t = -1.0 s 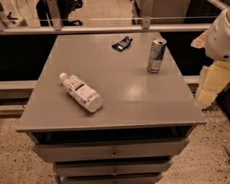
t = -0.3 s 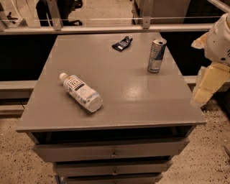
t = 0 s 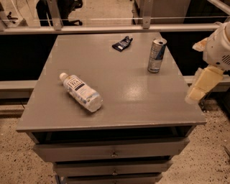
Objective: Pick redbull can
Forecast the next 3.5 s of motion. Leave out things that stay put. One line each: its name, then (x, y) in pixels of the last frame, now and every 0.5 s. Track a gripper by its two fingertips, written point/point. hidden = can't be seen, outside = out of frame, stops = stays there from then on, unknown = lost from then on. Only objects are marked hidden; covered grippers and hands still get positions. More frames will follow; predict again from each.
blue and silver Red Bull can: (157, 56) (157, 56) (157, 56) (157, 56) (157, 56) (156, 56) (154, 54) (153, 51)
robot gripper: (189, 101)/(194, 47) (178, 93)/(190, 48) (165, 84)/(184, 47) (155, 79)/(175, 48) (148, 77)/(168, 51) (142, 73)/(157, 55) (141, 65)/(150, 54) (141, 60)/(148, 52)

